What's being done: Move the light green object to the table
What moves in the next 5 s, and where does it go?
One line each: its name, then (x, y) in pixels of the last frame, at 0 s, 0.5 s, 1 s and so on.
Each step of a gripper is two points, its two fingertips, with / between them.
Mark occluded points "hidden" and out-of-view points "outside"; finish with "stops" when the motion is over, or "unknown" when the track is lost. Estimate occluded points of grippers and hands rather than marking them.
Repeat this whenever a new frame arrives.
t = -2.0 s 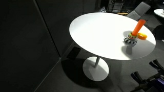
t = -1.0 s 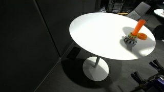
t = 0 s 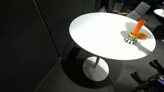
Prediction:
light green ring: (134, 35) (134, 35) (134, 35) (134, 35) (134, 35) (134, 35) (134, 35) (134, 34) (135, 32) (133, 30) (130, 28)
ring stacker with orange post: (134, 34) (134, 34) (134, 34) (134, 34) (134, 34) (134, 34) (134, 34) (134, 33) (135, 31) (134, 28) (130, 27)
gripper: outside outside outside outside/(157, 7) (157, 13)/(148, 14) (148, 17)/(140, 19) (146, 21)/(137, 24) (143, 23)/(139, 24) (143, 20)/(139, 21) (142, 18)/(137, 19) (137, 17)/(133, 17)

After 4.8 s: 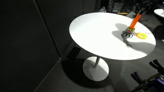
light green ring: (131, 29) (128, 27) (127, 27) (127, 28) stops
ring stacker with orange post: (131, 27) (128, 26) (128, 26) (127, 27) stops
gripper: (139, 17)/(134, 18) (136, 16)/(131, 16) (140, 14)/(130, 15) (145, 15)/(135, 16) (146, 18)/(137, 19) (145, 20)/(136, 21) (143, 21)/(135, 22) (139, 24)/(130, 26) (135, 26)/(127, 27) (132, 27)/(125, 28) (129, 27)/(124, 28)

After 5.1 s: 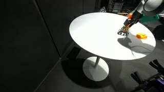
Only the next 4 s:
light green ring: (126, 27) (126, 27) (128, 22) (130, 13) (131, 11) (132, 16) (130, 25) (135, 44) (135, 45)
gripper: (129, 27)/(124, 28) (129, 26)/(124, 27) (130, 22)/(125, 23) (133, 14)/(127, 15) (136, 8)/(130, 8) (136, 16)/(130, 16) (134, 23)/(129, 23) (136, 25)/(128, 26) (143, 26)/(135, 27)

